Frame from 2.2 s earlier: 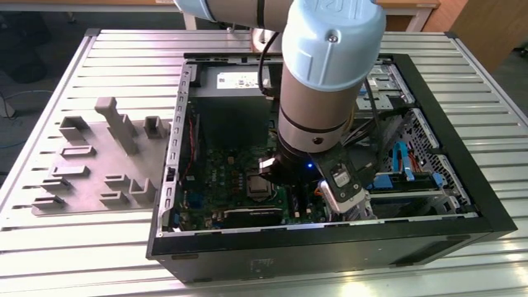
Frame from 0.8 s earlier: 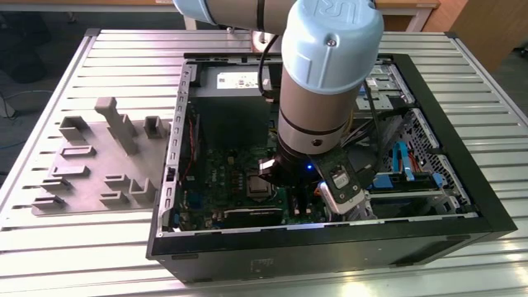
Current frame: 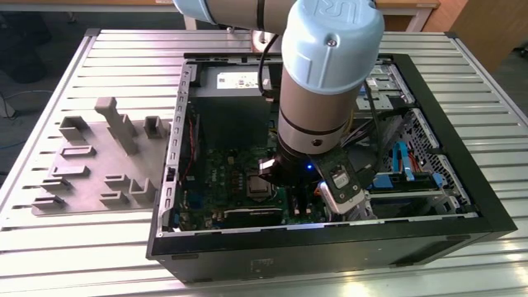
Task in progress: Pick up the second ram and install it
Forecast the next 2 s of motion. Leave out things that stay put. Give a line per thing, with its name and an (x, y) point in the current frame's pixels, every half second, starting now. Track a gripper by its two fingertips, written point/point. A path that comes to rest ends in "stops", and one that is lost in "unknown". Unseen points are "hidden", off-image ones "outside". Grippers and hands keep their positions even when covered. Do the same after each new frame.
gripper: (296, 199)/(296, 199) (297, 195)/(297, 195) (298, 193)/(297, 193) (297, 190)/(297, 190) (296, 184)/(296, 184)

